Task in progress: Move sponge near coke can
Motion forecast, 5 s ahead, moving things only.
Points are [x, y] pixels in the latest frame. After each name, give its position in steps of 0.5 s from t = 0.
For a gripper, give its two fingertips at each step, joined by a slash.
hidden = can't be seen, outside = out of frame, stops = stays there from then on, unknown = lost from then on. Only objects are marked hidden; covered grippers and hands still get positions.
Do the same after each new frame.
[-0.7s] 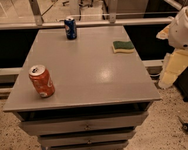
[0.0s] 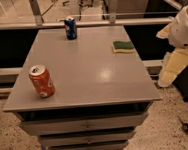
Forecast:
green and yellow sponge: [123, 47] [123, 47] [123, 47] [123, 47] [123, 47] [123, 47] [123, 47] [122, 48] [122, 50] [113, 59] [95, 71]
robot gripper with yellow fingers: [162, 85]/[157, 36] [150, 79]/[149, 35] [139, 74]/[141, 35] [130, 68]/[134, 35] [122, 63]/[131, 34] [117, 58]/[127, 36] [115, 54]/[122, 41] [116, 52]/[120, 44] [116, 52]/[119, 45] [109, 63]/[110, 51] [90, 77]/[91, 62]

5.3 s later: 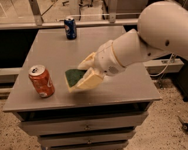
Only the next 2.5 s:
green and yellow sponge: [81, 80] [69, 81] [65, 79] [64, 78] [64, 81] [64, 81]
red coke can: [42, 81] [41, 81] [39, 80] [37, 79] stops
robot gripper with yellow fingers: [76, 86]/[78, 69] [64, 88]/[65, 71] [59, 85]/[62, 69] [58, 85]/[62, 64] [59, 93]/[67, 55] [72, 86]/[79, 48]

